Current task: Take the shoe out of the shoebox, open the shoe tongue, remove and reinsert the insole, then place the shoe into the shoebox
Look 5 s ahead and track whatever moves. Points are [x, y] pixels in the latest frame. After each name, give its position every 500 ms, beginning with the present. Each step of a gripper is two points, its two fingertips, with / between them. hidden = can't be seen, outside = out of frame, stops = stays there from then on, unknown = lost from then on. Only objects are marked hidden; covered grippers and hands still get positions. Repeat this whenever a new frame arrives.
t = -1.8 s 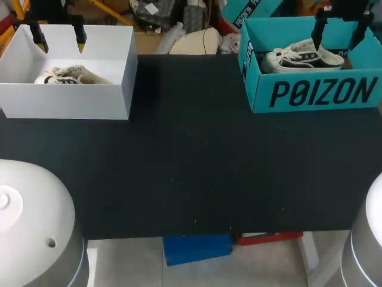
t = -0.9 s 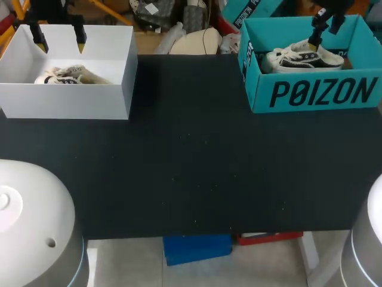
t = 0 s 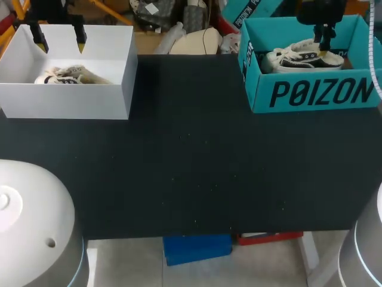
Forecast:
black and white canvas sneaker: [303, 59] [303, 59] [303, 59] [303, 59] [303, 59] [307, 57] [321, 37] [312, 22] [259, 33] [216, 69] [209, 99]
robot's right gripper: [320, 55]/[316, 44] [314, 55]/[313, 47] [309, 61]/[309, 56] [307, 69]/[307, 65] [306, 74]/[306, 71] [311, 65]/[311, 65] [329, 46]/[329, 45] [318, 29]/[318, 29] [256, 36]/[256, 36] [206, 105]/[206, 104] [195, 147]/[195, 147]

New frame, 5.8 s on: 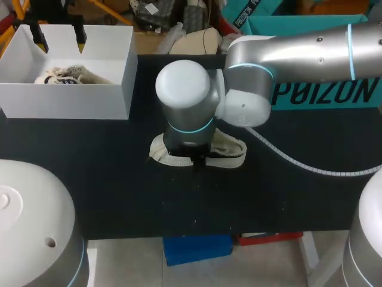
robot's left gripper: [49, 51]/[80, 51] [49, 51]/[80, 51] [49, 51]/[80, 51] [49, 51]/[80, 51] [49, 51]/[80, 51] [49, 51]/[80, 51] [49, 51]/[80, 51] [49, 51]/[80, 51] [49, 51]/[80, 51] [49, 51]/[80, 51] [54, 39]/[85, 41]
robot's right gripper: [202, 165]/[203, 157] [200, 139]/[202, 113] [230, 126]/[232, 101] [236, 128]/[238, 103] [239, 128]/[240, 101] [251, 141]/[251, 116] [239, 154]/[240, 130] [231, 160]/[233, 137] [228, 165]/[231, 143] [225, 166]/[228, 144] [225, 164]/[227, 145]

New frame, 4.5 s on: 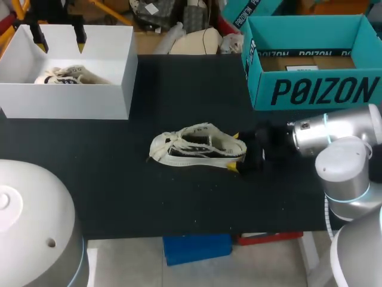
robot's left gripper: [49, 51]/[80, 51] [54, 39]/[85, 41] [120, 59]/[153, 62] [151, 80]/[184, 85] [149, 88]/[182, 94] [175, 115]/[206, 124] [190, 127]/[219, 138] [191, 135]/[217, 147] [186, 135]/[206, 146] [199, 144]/[201, 146] [205, 135]/[206, 135]

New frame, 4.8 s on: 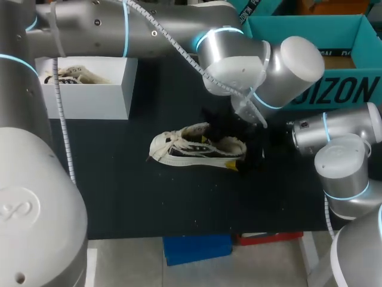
robot's left gripper: [206, 142]/[206, 142] [191, 126]/[192, 126] [161, 127]/[170, 130] [142, 127]/[170, 135] [141, 131]/[169, 139] [160, 105]/[182, 111] [190, 119]/[191, 120] [192, 120]/[192, 120] [199, 123]/[199, 123] [205, 132]/[205, 132] [206, 144]/[206, 144]

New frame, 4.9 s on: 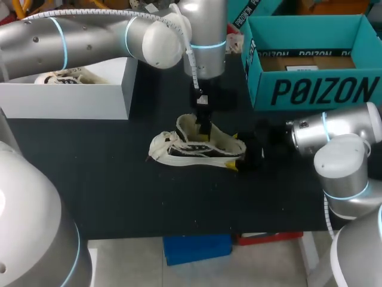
robot's left gripper: [207, 141]/[207, 141] [205, 156]/[205, 156] [206, 160]/[206, 160] [207, 157]/[204, 164] [201, 154]/[199, 162] [201, 150]/[200, 161] [200, 144]/[201, 154] [202, 151]/[203, 153] [201, 152]/[201, 154] [195, 144]/[195, 145] [200, 147]/[200, 148]

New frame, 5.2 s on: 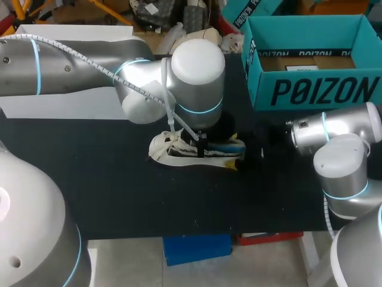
blue insole: [202, 148] [202, 151] [202, 152] [205, 152] [209, 152] [210, 152] [213, 142] [219, 121] [223, 99] [207, 97] [196, 103]
robot's left gripper: [203, 148]/[203, 149] [206, 140]/[203, 161] [207, 144]/[206, 156] [214, 144]/[214, 155] [225, 146]/[225, 157] [230, 151]/[230, 154] [228, 145]/[228, 147] [250, 112]/[251, 115] [246, 84]/[247, 87] [225, 78]/[225, 81] [211, 78]/[211, 80]

